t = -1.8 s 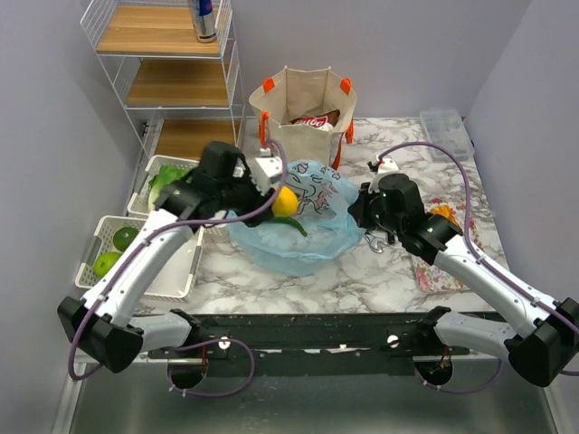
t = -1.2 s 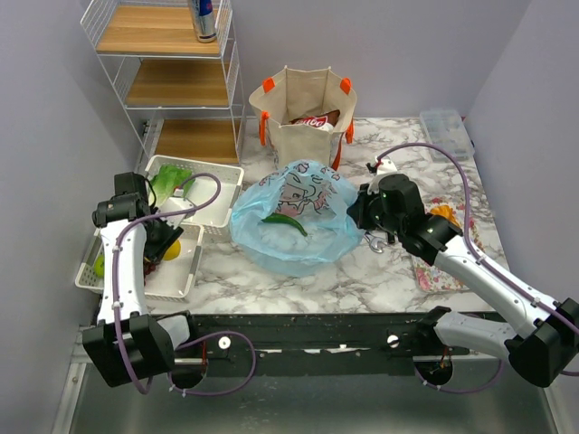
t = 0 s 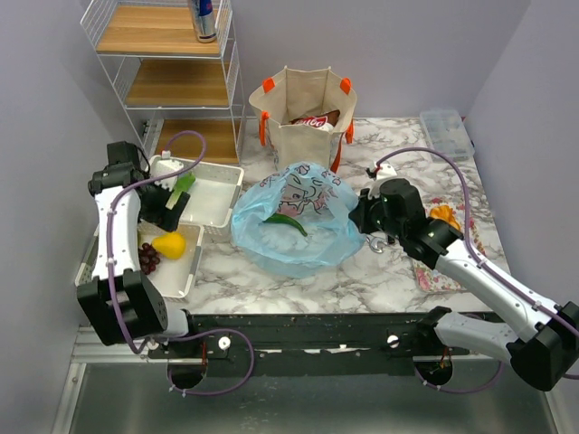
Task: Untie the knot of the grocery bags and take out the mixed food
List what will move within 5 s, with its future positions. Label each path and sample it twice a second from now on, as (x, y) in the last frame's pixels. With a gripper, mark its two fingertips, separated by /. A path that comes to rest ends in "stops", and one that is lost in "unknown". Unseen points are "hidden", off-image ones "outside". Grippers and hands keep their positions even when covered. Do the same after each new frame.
green chili pepper: (286, 222) (286, 222) (286, 222) hidden hidden hidden (279, 230) (285, 225) (269, 179) (224, 169) (197, 196)
light blue plastic bag: (297, 221) (299, 222) (297, 229) (298, 232) (298, 226) (299, 222) (297, 230) (296, 233) (296, 233) (293, 226) (310, 213)
robot's left gripper: (149, 212)/(177, 227) (265, 201)/(271, 235) (295, 239)/(293, 247) (284, 243)/(279, 255) (292, 217)/(285, 234) (298, 212)/(287, 230) (288, 236)/(285, 240) (307, 226)/(306, 228) (304, 157)/(305, 159) (211, 160)/(213, 161) (197, 188)/(204, 191)
robot's right gripper: (351, 214)/(352, 213) (338, 223)/(339, 223) (336, 236)/(336, 236) (339, 241)/(339, 241) (340, 237)/(340, 237) (341, 235)/(341, 235) (343, 234)/(343, 234) (343, 234)/(344, 233) (343, 234)/(344, 233) (341, 211)/(341, 211) (351, 160)/(351, 160)

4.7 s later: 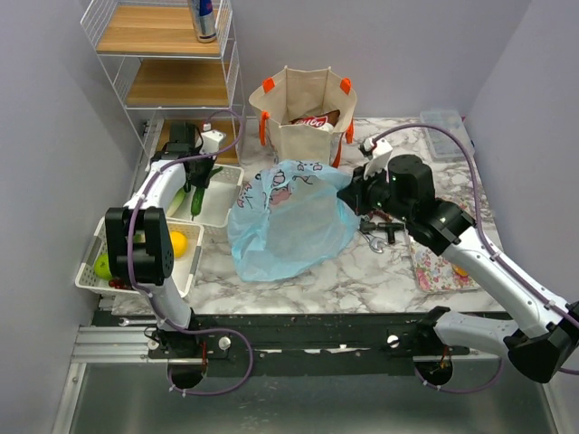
green chili pepper: (200, 192) (201, 199) (206, 202) hidden hidden hidden hidden hidden (206, 202) (206, 202) hidden
light blue plastic bag: (291, 220) (348, 193) (399, 154) (410, 129) (406, 113) (400, 129) (403, 151) (415, 138) (421, 132) stops
beige tote bag with orange handles: (303, 131) (303, 131) (303, 131) (303, 131) (303, 131) (304, 130) (305, 156) (304, 198) (300, 208) (305, 217) (311, 226)
brown cassava chips bag: (311, 137) (311, 137) (311, 137) hidden hidden (311, 137) (309, 160) (307, 200) (306, 211) (313, 224) (319, 232)
blue and silver drink can: hidden hidden hidden hidden hidden hidden hidden hidden (284, 204) (295, 212) (303, 219)
robot's left gripper: (204, 182)/(206, 183) (190, 189)/(208, 196) (183, 183)/(210, 195) (247, 166)/(263, 195) (300, 98)/(309, 134) (300, 143)/(301, 159) (296, 187)/(296, 188) (291, 253)/(291, 253) (286, 269)/(284, 274) (278, 270)/(278, 271) (251, 241)/(245, 261)
robot's right gripper: (339, 192)/(340, 192) (385, 126)/(385, 126) (452, 71)/(452, 71) (446, 54)/(446, 54) (412, 63)/(430, 68) (384, 100)/(416, 95) (369, 120)/(395, 111) (338, 146)/(360, 131) (330, 161)/(333, 158) (338, 173)/(338, 173) (340, 196)/(357, 175)

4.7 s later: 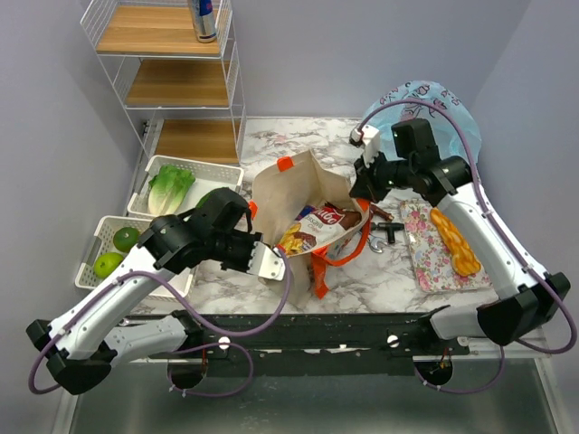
beige tote bag with orange handles: (309, 222) (311, 228) (313, 233) (304, 236) (299, 237) (299, 237) (299, 238) (299, 235) (296, 230) (293, 225) (292, 222)
brown cassava chips bag: (318, 231) (320, 234) (321, 236) (306, 237) (295, 237) (295, 238) (295, 238) (291, 238) (288, 225) (281, 221) (274, 219)
robot's left gripper: (261, 259)/(260, 260) (255, 229)/(248, 257) (258, 193)/(273, 225) (264, 200)/(264, 200) (268, 204)/(269, 205) (286, 204)/(281, 242) (292, 241)/(284, 260) (287, 244)/(286, 246) (291, 219)/(291, 220) (277, 207)/(277, 208) (287, 212)/(287, 213)
robot's right gripper: (350, 193)/(350, 192) (331, 176)/(350, 154) (315, 176)/(329, 153) (341, 183)/(343, 181) (327, 197)/(341, 173) (329, 192)/(330, 190) (329, 192)/(329, 191) (328, 194)/(329, 192) (328, 194)/(329, 193) (327, 196)/(328, 194) (317, 199)/(331, 174)

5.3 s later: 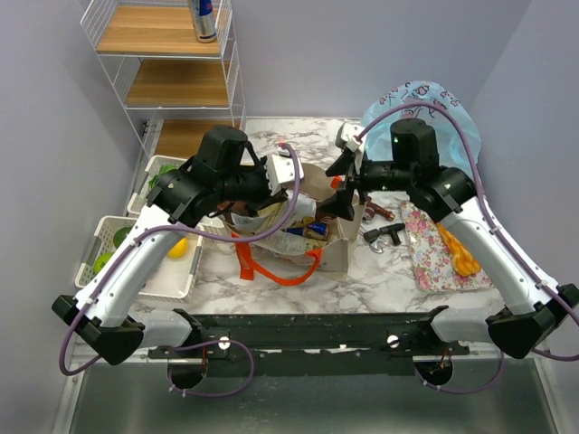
brown cassava chips bag: (273, 212) (270, 210) (267, 206) (267, 200) (271, 200) (228, 156) (174, 101) (155, 87) (158, 84) (152, 80) (147, 84)
robot's left gripper: (288, 198)/(289, 199) (289, 195)/(289, 196) (250, 173)/(259, 218) (242, 182)/(250, 226) (253, 184)/(258, 225) (249, 200)/(249, 202) (171, 121)/(174, 124) (154, 100)/(156, 104) (161, 92)/(163, 97) (143, 71)/(151, 91) (139, 93)/(150, 128)
robot's right gripper: (316, 208)/(324, 175) (293, 207)/(294, 205) (299, 198)/(299, 197) (298, 198)/(298, 198) (296, 194)/(296, 193) (291, 193)/(302, 162) (294, 158)/(318, 127) (297, 161)/(321, 131) (301, 168)/(325, 138) stops

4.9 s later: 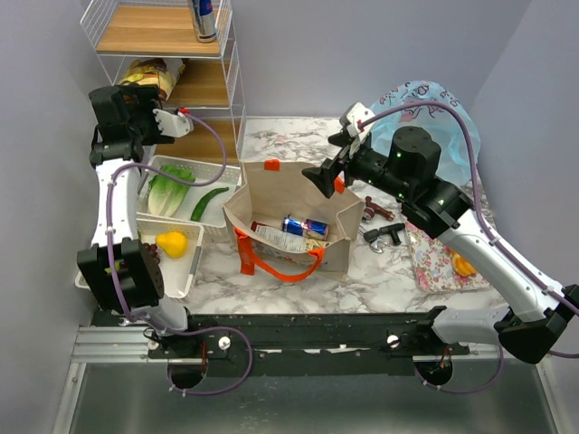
beige tote bag with orange handles: (293, 221) (293, 221) (293, 227) (291, 242) (290, 250) (289, 253) (290, 248) (290, 247) (293, 239) (298, 229) (296, 224)
red chips bag: (289, 241) (289, 241) (289, 243) (291, 250) (292, 254) (292, 255) (290, 253) (290, 252) (293, 244) (292, 214) (279, 159)
blue and silver drink can: (305, 228) (305, 228) (304, 228) (302, 229) (303, 229) (303, 231) (304, 232) (304, 233) (302, 239) (299, 247) (301, 246)
robot's left gripper: (136, 86)/(148, 120) (165, 131)/(177, 170) (267, 242)/(267, 269) (276, 245)/(275, 271) (290, 255)/(285, 276) (298, 239)/(293, 266) (299, 250)/(289, 280) (288, 267)/(277, 289) (289, 243)/(289, 243) (282, 198)/(282, 198) (280, 149)/(280, 150)
robot's right gripper: (302, 170)/(327, 139) (299, 190)/(319, 161) (312, 186)/(312, 185) (314, 199)/(315, 197) (311, 207)/(312, 205) (312, 209)/(312, 208) (314, 210)/(314, 209) (313, 209)/(313, 208) (314, 208)/(315, 206) (306, 174)/(330, 145) (316, 173)/(338, 133)

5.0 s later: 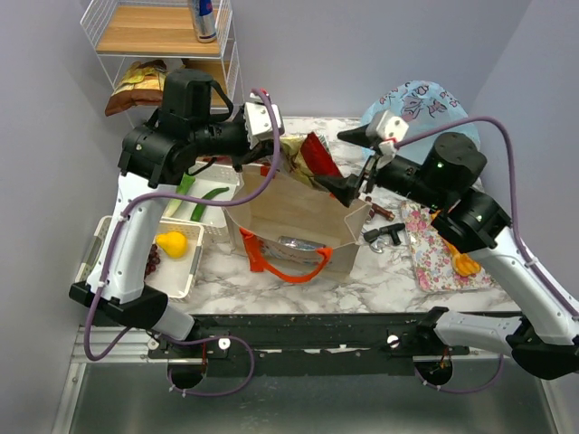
red chips bag: (279, 159) (273, 160) (268, 146) (264, 138) (269, 144) (268, 141) (228, 152) (193, 121) (194, 112) (201, 98) (204, 90)
robot's left gripper: (280, 149)/(280, 150) (283, 142)/(283, 143) (277, 149)/(277, 149) (253, 134)/(272, 180) (265, 129)/(276, 164) (256, 143)/(257, 145) (223, 167)/(225, 168) (189, 132)/(191, 133) (188, 122)/(190, 122) (196, 104)/(199, 105) (193, 86)/(206, 87)
robot's right gripper: (315, 174)/(338, 134) (307, 189)/(324, 150) (307, 155)/(311, 150) (300, 148)/(303, 143) (297, 158)/(299, 154) (293, 147)/(313, 126) (309, 113)/(343, 88) (309, 120)/(342, 95) (308, 124)/(340, 99) stops

